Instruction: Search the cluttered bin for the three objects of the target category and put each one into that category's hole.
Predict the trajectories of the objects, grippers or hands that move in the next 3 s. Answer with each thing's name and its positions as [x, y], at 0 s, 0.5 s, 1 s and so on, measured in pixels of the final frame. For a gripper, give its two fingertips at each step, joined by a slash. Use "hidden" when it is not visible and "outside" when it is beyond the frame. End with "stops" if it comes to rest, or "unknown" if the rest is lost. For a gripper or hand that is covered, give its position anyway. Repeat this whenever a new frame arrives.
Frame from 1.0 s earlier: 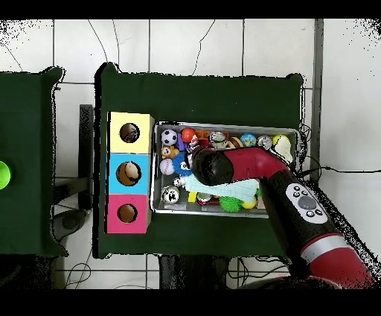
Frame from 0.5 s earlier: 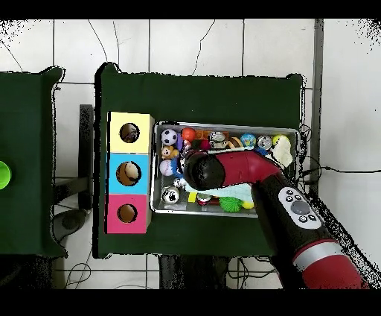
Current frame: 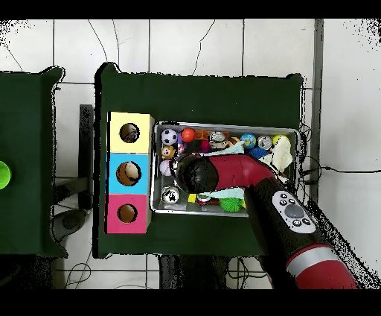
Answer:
gripper: [183, 161]/[183, 161] [174, 163]/[174, 163] [165, 164]/[165, 164] [169, 166]/[170, 166] [164, 168]/[176, 166] [164, 166]/[176, 164] [162, 160]/[173, 158]

